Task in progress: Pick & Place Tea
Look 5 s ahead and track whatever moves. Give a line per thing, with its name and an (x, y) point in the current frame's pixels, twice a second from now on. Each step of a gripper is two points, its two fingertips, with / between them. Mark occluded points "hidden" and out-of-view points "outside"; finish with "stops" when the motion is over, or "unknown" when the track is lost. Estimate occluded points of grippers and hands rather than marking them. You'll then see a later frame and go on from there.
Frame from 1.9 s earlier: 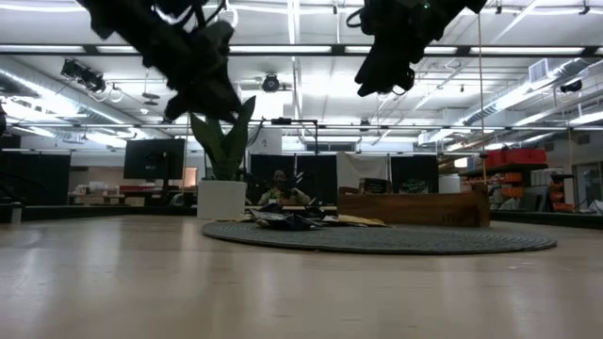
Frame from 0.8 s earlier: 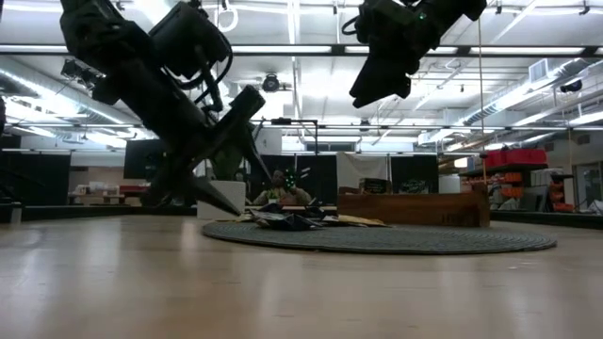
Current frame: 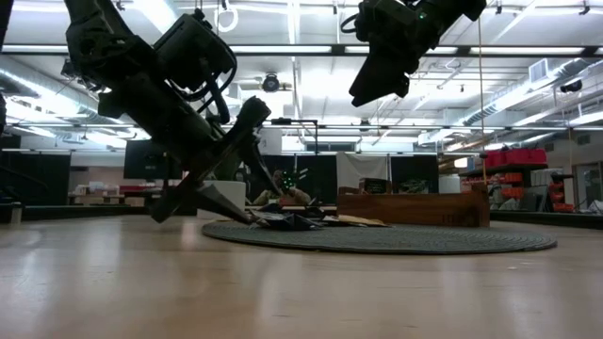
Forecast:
dark tea packet: (285, 220) (286, 220) (287, 220) (294, 218) (294, 183) (292, 140) (290, 96) (288, 80) (287, 71) (290, 66) (310, 78)
robot's left gripper: (252, 222)/(277, 196) (257, 217)/(272, 201) (255, 218)/(267, 207) (263, 210)/(264, 210) (287, 146)/(287, 146) (277, 78)/(277, 78) (269, 74)/(269, 74) (271, 46)/(271, 46) (270, 44)/(270, 44) (272, 48)/(271, 47) (263, 43)/(264, 41)
robot's right gripper: (352, 94)/(354, 105) (351, 93)/(354, 104) (351, 93)/(354, 104) (351, 93)/(354, 104) (351, 80)/(352, 93) (341, 8)/(336, 24) (299, 25)/(296, 45) (292, 38)/(294, 59) (288, 42)/(291, 56) (289, 45)/(289, 45) (313, 67)/(313, 67)

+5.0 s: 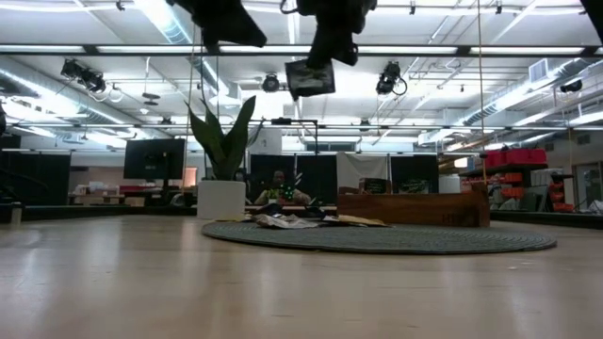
dark tea packet: (310, 78) (362, 101) (394, 146) (407, 170) (410, 178) (410, 181) (411, 187) (412, 194) stops
robot's left gripper: (263, 43)/(264, 41) (242, 40)/(242, 37) (242, 40)/(243, 38) (242, 40)/(243, 38) (242, 42)/(243, 39) (242, 42)/(243, 39) (242, 42)/(243, 39) (242, 42)/(243, 39) (242, 42)/(243, 40) (253, 78)/(258, 70) (276, 136)/(272, 142)
robot's right gripper: (313, 67)/(313, 67) (363, 90)/(363, 90) (395, 135)/(395, 135) (407, 162)/(407, 162) (410, 169)/(410, 169) (409, 173)/(409, 173) (411, 174)/(411, 174) (411, 176)/(413, 176) (398, 161)/(405, 163) (379, 135)/(387, 141) (376, 125)/(381, 135)

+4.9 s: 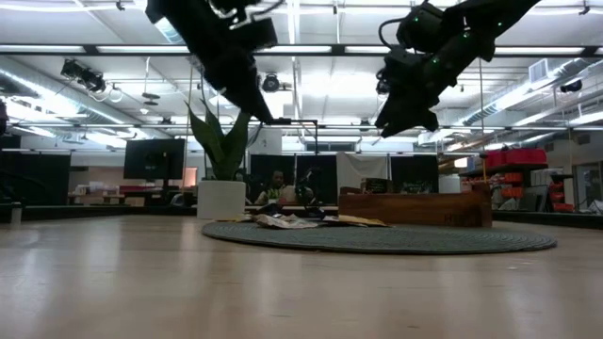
dark tea packet: (270, 210) (270, 210) (270, 210) (269, 211) (268, 212) (267, 207) (272, 186) (278, 133) (288, 187) (293, 213) (296, 219)
robot's left gripper: (274, 124)/(272, 127) (273, 172)/(273, 180) (276, 192)/(278, 199) (274, 205)/(278, 211) (277, 205)/(279, 208) (280, 205)/(280, 205) (284, 172)/(284, 172) (286, 117)/(286, 117) (297, 51)/(297, 51) (276, 93)/(275, 92) (251, 156)/(270, 142)
robot's right gripper: (376, 126)/(382, 136) (375, 117)/(378, 130) (375, 115)/(377, 127) (375, 113)/(378, 126) (375, 113)/(378, 126) (375, 113)/(378, 126) (371, 109)/(374, 122) (355, 89)/(360, 107) (353, 51)/(357, 87) (348, 47)/(355, 90) (347, 47)/(354, 90)

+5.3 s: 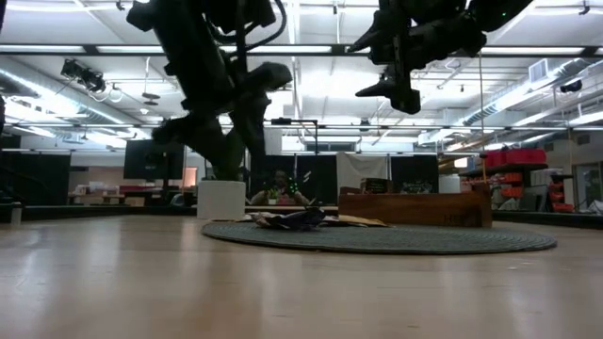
dark tea packet: (296, 219) (296, 219) (295, 219) (294, 220) (295, 220) (299, 193) (304, 148) (325, 115) (344, 86) (347, 82) (352, 86)
robot's left gripper: (236, 181)/(263, 170) (252, 215)/(284, 201) (258, 228)/(290, 214) (265, 224)/(285, 215) (274, 219)/(274, 218) (286, 183)/(286, 183) (295, 134)/(295, 133) (313, 112)/(313, 112) (338, 69)/(338, 69) (338, 69)/(338, 69) (318, 82)/(319, 82)
robot's right gripper: (350, 52)/(357, 95) (354, 57)/(361, 99) (356, 59)/(363, 100) (356, 60)/(363, 101) (355, 62)/(362, 103) (355, 61)/(362, 102) (356, 70)/(358, 105) (354, 77)/(353, 102) (356, 77)/(355, 102) (356, 79)/(356, 92) (360, 88)/(360, 89)

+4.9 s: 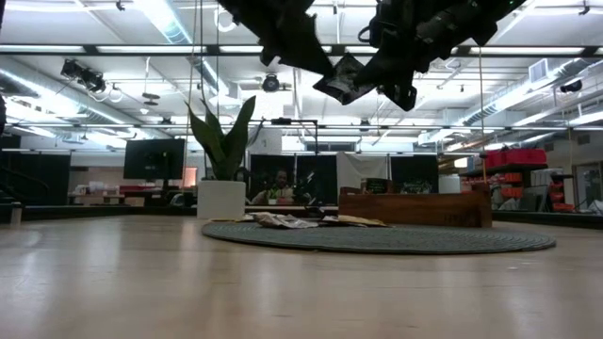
dark tea packet: (346, 79) (377, 113) (403, 147) (405, 170) (408, 174) (409, 177) (410, 186) (411, 191) (413, 194) stops
robot's left gripper: (330, 76)/(331, 75) (287, 72)/(288, 72) (283, 66)/(284, 66) (264, 66)/(265, 66) (265, 66)/(265, 66) (266, 67)/(266, 67) (266, 67)/(266, 67) (266, 67)/(266, 67) (266, 67)/(266, 67) (271, 84)/(273, 82) (298, 111)/(314, 99)
robot's right gripper: (359, 85)/(359, 85) (382, 109)/(382, 109) (407, 147)/(407, 147) (409, 171)/(409, 171) (410, 171)/(410, 171) (413, 180)/(413, 180) (414, 186)/(414, 186) (411, 180)/(415, 182) (423, 168)/(429, 170) (419, 134)/(425, 138) (395, 87)/(400, 93)

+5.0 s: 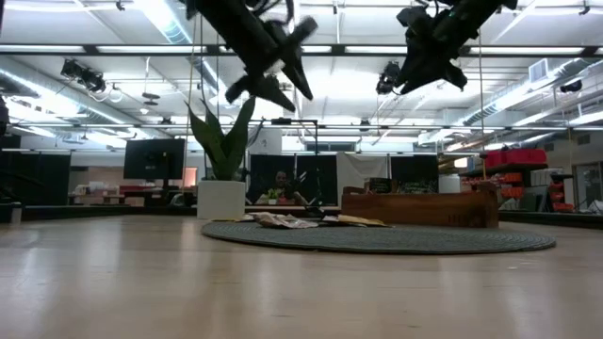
dark tea packet: (308, 213) (308, 213) (308, 213) (308, 213) (308, 213) (308, 213) (308, 213) (309, 213) (321, 211) stops
robot's left gripper: (298, 111)/(314, 99) (295, 165)/(313, 154) (301, 191)/(317, 179) (294, 200)/(310, 189) (301, 215)/(317, 204) (301, 211)/(316, 200) (304, 211)/(319, 200) (308, 213)/(324, 202) (312, 209)/(318, 205) (312, 206)/(313, 205) (312, 192)/(312, 192)
robot's right gripper: (395, 87)/(400, 93) (390, 77)/(395, 84) (388, 72)/(391, 79) stops

